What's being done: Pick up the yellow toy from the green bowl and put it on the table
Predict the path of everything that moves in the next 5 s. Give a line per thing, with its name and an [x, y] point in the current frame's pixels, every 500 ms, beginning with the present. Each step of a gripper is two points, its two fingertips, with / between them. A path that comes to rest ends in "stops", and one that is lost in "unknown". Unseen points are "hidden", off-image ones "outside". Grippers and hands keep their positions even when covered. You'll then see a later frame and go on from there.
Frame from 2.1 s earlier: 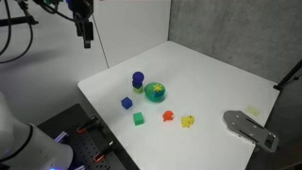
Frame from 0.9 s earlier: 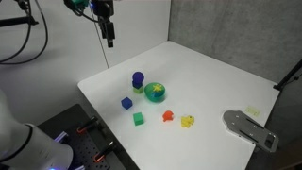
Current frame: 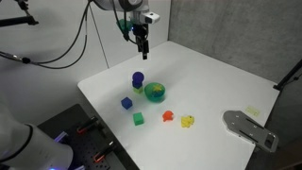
gripper: [145, 59]/[140, 53] [154, 66]/[147, 60] [161, 73]/[154, 68] [163, 81]/[156, 76] [162, 87]/[155, 82] [162, 88]/[155, 83] [161, 87]/[157, 85] [163, 85]/[157, 81] [165, 85]/[158, 80] [163, 89]/[157, 86] [162, 90]/[157, 87]

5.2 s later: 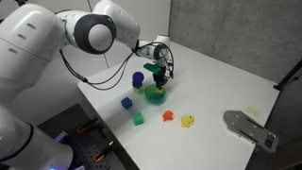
yellow spiky toy: [159, 90] [163, 85] [168, 80] [176, 82] [185, 93] [182, 110] [169, 132] [161, 146] [160, 149] stops
gripper: [161, 90]/[158, 88] [159, 86]/[158, 86] [164, 76]/[163, 75] [177, 80]/[176, 80] [187, 88]/[186, 87] [184, 105]/[183, 104] [182, 107]/[178, 104] [179, 90]/[170, 83] [166, 72]/[157, 64] [157, 52]/[147, 47] [148, 37]/[136, 33]

